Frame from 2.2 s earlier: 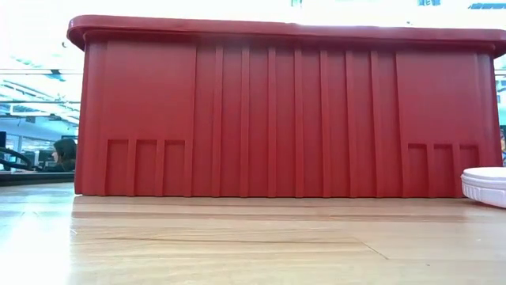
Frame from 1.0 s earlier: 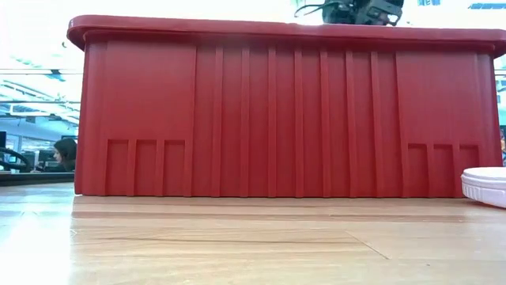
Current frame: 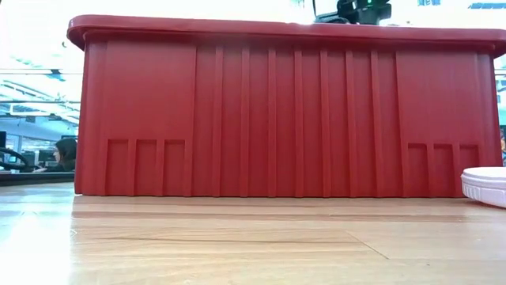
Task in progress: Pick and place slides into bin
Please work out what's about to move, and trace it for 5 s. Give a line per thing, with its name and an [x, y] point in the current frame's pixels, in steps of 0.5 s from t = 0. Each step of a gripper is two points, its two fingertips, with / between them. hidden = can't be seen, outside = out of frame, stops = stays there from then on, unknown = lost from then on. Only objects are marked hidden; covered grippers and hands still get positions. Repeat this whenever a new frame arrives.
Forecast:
left gripper: outside outside outside outside outside outside [240, 9]/[236, 4] [241, 15]/[236, 11] [241, 19]/[236, 15] stops
right gripper: [340, 109]/[366, 111] [337, 117]/[364, 119] [330, 128]/[364, 130] [330, 121]/[367, 123] [337, 104]/[375, 106] [343, 90]/[380, 92] [338, 96]/[374, 99] [340, 106]/[374, 107] [350, 117]/[380, 119] [356, 125]/[383, 127] [353, 126]/[383, 127]

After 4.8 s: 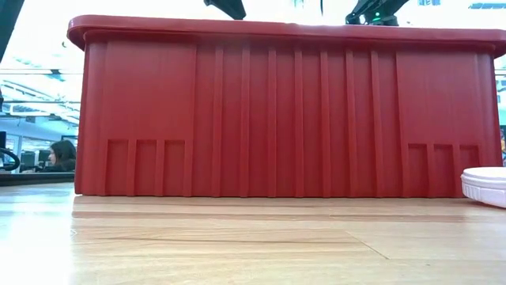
left gripper: [241, 20]/[236, 16] [241, 20]/[236, 16] [241, 20]/[236, 16] [244, 13]/[238, 9] [246, 9]/[240, 4] outside outside outside outside outside outside
right gripper: [356, 125]/[383, 127] [349, 127]/[383, 128] [351, 77]/[383, 79] [368, 38]/[388, 39] [379, 17]/[391, 16] outside [478, 59]/[504, 51] outside outside outside outside

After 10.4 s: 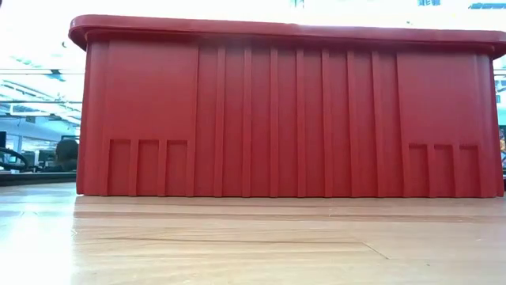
right gripper: outside outside [325, 18]/[349, 28] [324, 63]/[348, 68] [323, 107]/[348, 109] [318, 125]/[345, 127] [315, 125]/[347, 127] [311, 125]/[349, 127] outside outside outside

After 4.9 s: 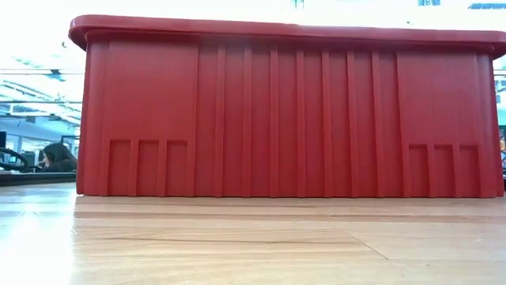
left gripper: outside outside outside outside outside [118, 38]/[130, 8] [108, 86]/[129, 45] [106, 92]/[128, 51] [106, 92]/[128, 51] [109, 87]/[124, 58] [111, 82]/[121, 65]
right gripper: outside outside outside outside outside [428, 55]/[468, 66] [425, 70]/[466, 82] [427, 68]/[468, 81] [430, 64]/[468, 76] [437, 64]/[464, 72] [445, 64]/[461, 69]

